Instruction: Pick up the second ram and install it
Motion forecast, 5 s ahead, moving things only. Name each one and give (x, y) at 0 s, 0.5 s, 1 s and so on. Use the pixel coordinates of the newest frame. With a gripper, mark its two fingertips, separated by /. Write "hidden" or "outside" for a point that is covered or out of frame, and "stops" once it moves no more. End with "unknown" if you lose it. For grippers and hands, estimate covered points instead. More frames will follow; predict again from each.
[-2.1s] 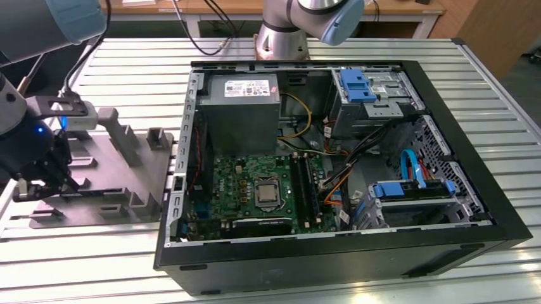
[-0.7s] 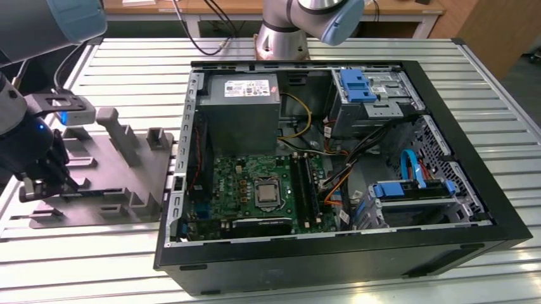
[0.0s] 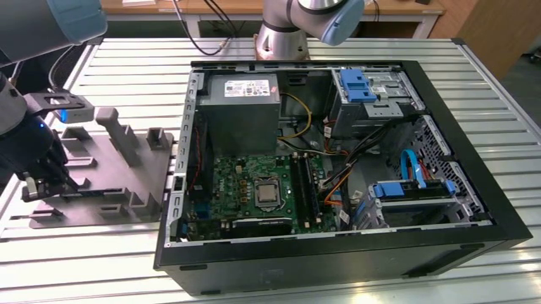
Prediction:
gripper: (76, 196)/(76, 196) (76, 196)/(76, 197) (75, 196)/(76, 197) (76, 196)/(76, 197) (78, 197)/(78, 197) (79, 197)/(79, 197) (80, 197)/(80, 197) (81, 195)/(79, 200) (82, 192)/(79, 203) (85, 193)/(82, 203) (86, 194)/(83, 205)

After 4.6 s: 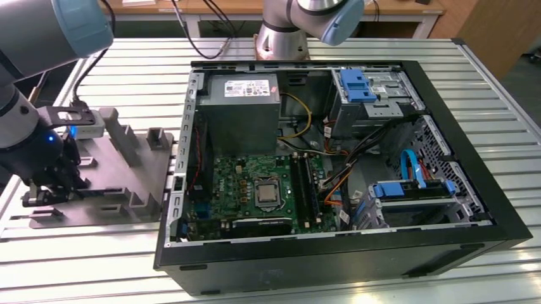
gripper: (85, 193)/(82, 204) (86, 194)/(83, 205) (86, 195)/(84, 204) (85, 198)/(84, 200) (85, 198)/(84, 200) (85, 198)/(84, 200) (85, 198)/(84, 200) (83, 196)/(82, 198) (80, 194)/(80, 196) (78, 192)/(78, 194) (77, 191)/(76, 193)

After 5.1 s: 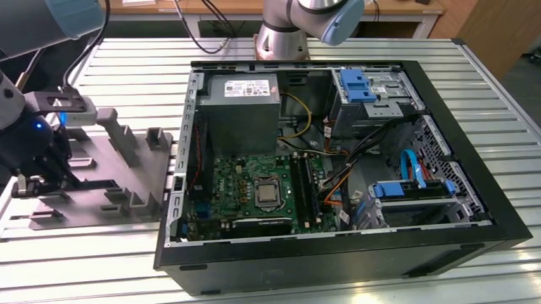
black RAM stick: (76, 186) (75, 184) (74, 182) (74, 181) (72, 179) (71, 177) (69, 176) (68, 174) (67, 172) stops
gripper: (76, 190)/(76, 192) (75, 189)/(75, 191) (74, 187)/(73, 189) (73, 186)/(72, 188) (71, 184)/(71, 186) (70, 182)/(69, 184) (68, 181)/(68, 183) (67, 179)/(66, 181) (65, 177)/(65, 179) (64, 175)/(63, 177) (62, 173)/(61, 175)

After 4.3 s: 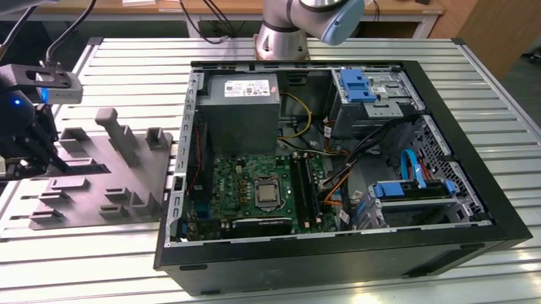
black RAM stick: (66, 171) (65, 169) (64, 167) (62, 165) (61, 164) (60, 162) (58, 159) (56, 157) (55, 155) (54, 153) (52, 150)
gripper: (64, 176)/(64, 178) (63, 174)/(62, 176) (61, 172)/(60, 174) (60, 171)/(59, 173) (58, 169)/(58, 171) (57, 167)/(56, 169) (55, 165)/(55, 167) (54, 163)/(53, 165) (52, 161)/(52, 163) (51, 159)/(50, 161) (49, 157)/(48, 159)

